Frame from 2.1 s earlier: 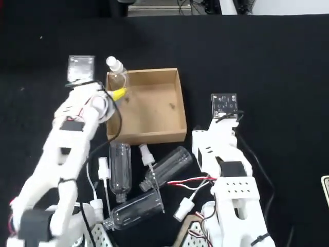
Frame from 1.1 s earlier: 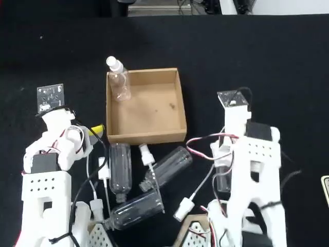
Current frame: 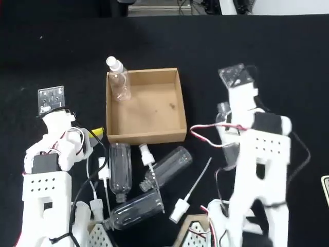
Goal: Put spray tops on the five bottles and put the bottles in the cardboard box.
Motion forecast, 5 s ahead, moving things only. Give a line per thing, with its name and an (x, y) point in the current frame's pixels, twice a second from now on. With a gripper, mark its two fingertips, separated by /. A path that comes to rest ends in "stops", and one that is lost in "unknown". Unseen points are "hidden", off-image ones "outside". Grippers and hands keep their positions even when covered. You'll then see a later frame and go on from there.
clear plastic bottle: (228, 134) (223, 129) (219, 124) (215, 120) (215, 120) (215, 120) (215, 120) (215, 120) (215, 120) (216, 120) (200, 112)
white spray top: (105, 181) (105, 181) (105, 181) (106, 182) (107, 185) (107, 189) (108, 193) (100, 184) (79, 159) (59, 135) (56, 91)
clear plastic bottle: (120, 171) (120, 171) (120, 171) (121, 171) (127, 171) (125, 170) (132, 170) (131, 170) (127, 171) (124, 171) (122, 171)
white spray top: (95, 198) (95, 198) (95, 198) (95, 198) (95, 198) (95, 198) (95, 198) (93, 197) (89, 196) (85, 194) (84, 193)
left gripper: (76, 130)/(103, 129) (81, 142)/(105, 141) (87, 154)/(107, 153) (93, 164)/(110, 163) (99, 169)/(118, 168) (100, 172)/(116, 170) (103, 178)/(123, 176) (95, 168)/(114, 167) (73, 140)/(88, 137) (50, 113)/(62, 108) (43, 63)/(57, 63)
right gripper: (218, 139)/(239, 134) (212, 133)/(234, 128) (207, 126)/(230, 122) (203, 121)/(226, 117) (203, 121)/(226, 117) (203, 121)/(226, 117) (203, 121)/(226, 117) (203, 121)/(226, 117) (203, 121)/(227, 117) (203, 120)/(227, 117) (186, 112)/(214, 110)

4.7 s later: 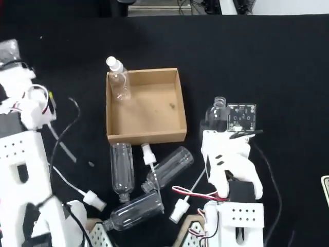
clear plastic bottle: (216, 120) (194, 107) (186, 96) (186, 96) (186, 96) (186, 96) (186, 96) (186, 96) (186, 96) (199, 100) (228, 98)
white spray top: (50, 125) (70, 72) (130, 43) (174, 41) (174, 41) (177, 32) (177, 27) (176, 32) (186, 58) (204, 74) (233, 71)
left gripper: (41, 101)/(52, 96) (56, 43)/(71, 45) (113, 15)/(131, 18) (162, 12)/(181, 20) (162, 11)/(182, 20) (167, 2)/(187, 9) (166, 0)/(188, 2) (167, 4)/(188, 9) (177, 25)/(205, 39) (108, 50)/(144, 58) (50, 90)/(77, 88)
right gripper: (203, 120)/(227, 117) (178, 106)/(207, 104) (169, 96)/(198, 93) (169, 96)/(198, 93) (169, 96)/(198, 93) (169, 96)/(198, 93) (169, 96)/(198, 93) (169, 96)/(198, 93) (169, 96)/(198, 93) (183, 96)/(214, 94) (212, 92)/(244, 93)

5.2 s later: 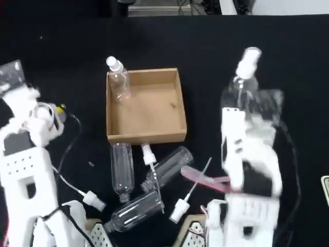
clear plastic bottle: (242, 96) (253, 89) (260, 83) (269, 81) (284, 85) (288, 93) (290, 97) (293, 100) stops
white spray top: (247, 68) (258, 65) (265, 62) (274, 60) (291, 65) (296, 73) (298, 77) (303, 84) (306, 87) stops
left gripper: (44, 111)/(64, 107) (51, 123)/(68, 116) (55, 129)/(70, 121) stops
right gripper: (225, 90)/(257, 91) (239, 84)/(266, 86) (247, 79)/(273, 81) (256, 76)/(281, 79) (271, 78)/(296, 85) (275, 84)/(300, 92) (276, 87)/(300, 95) (277, 92)/(310, 104) (281, 89)/(322, 104) (283, 87)/(325, 101) (283, 88)/(324, 102)

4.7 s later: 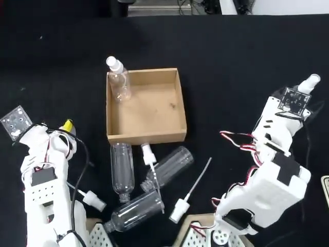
clear plastic bottle: (294, 102) (294, 102) (294, 102) (294, 102) (294, 102) (294, 102) (294, 102) (294, 102) (290, 100) (288, 95) (215, 77)
white spray top: (306, 87) (306, 87) (306, 87) (306, 87) (305, 87) (305, 87) (305, 87) (305, 87) (300, 85) (298, 78) (220, 56)
right gripper: (283, 88)/(324, 102) (283, 88)/(324, 102) (283, 88)/(324, 102) (283, 86)/(320, 98) (284, 83)/(319, 95) (283, 82)/(318, 93) (282, 85)/(316, 95) (281, 85)/(316, 96) (281, 85)/(310, 93) (280, 78)/(303, 87) (202, 63)/(230, 62)

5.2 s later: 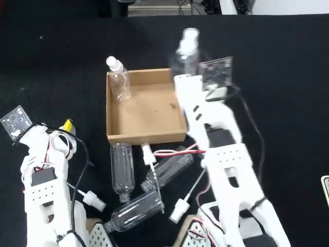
clear plastic bottle: (186, 70) (157, 73) (148, 78) (144, 84) (142, 87) (142, 89) (143, 90) (143, 90) (145, 88) (144, 85) (145, 83)
white spray top: (189, 47) (157, 54) (147, 61) (142, 67) (141, 71) (141, 74) (141, 74) (141, 74) (143, 72) (143, 68) (144, 67)
right gripper: (171, 58)/(201, 51) (143, 63)/(168, 55) (134, 69)/(156, 59) (129, 74)/(150, 64) (127, 78)/(148, 67) (128, 79)/(148, 70) (128, 80)/(148, 70) (128, 80)/(149, 70) (130, 79)/(152, 69) (131, 79)/(159, 68) (132, 80)/(162, 68)

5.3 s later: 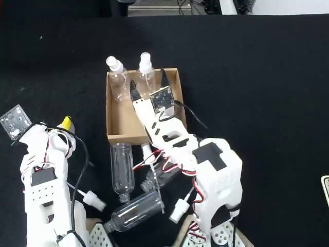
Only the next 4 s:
clear plastic bottle: (122, 171) (122, 171) (122, 171) (122, 171) (122, 171) (118, 173) (96, 172) (58, 157) (32, 156)
white spray top: (84, 193) (84, 193) (84, 193) (84, 193) (84, 193) (84, 193) (77, 194) (57, 196) (49, 195)
left gripper: (54, 127)/(68, 116) (56, 129)/(72, 119) (62, 133)/(82, 128) (72, 140)/(95, 140) (99, 157)/(120, 160) (105, 161)/(129, 159) (85, 161)/(111, 157) (46, 147)/(71, 141) (19, 152)/(43, 145)
right gripper: (132, 80)/(162, 68) (144, 89)/(174, 77) (167, 107)/(197, 96) (188, 125)/(216, 115) (193, 135)/(218, 127) stops

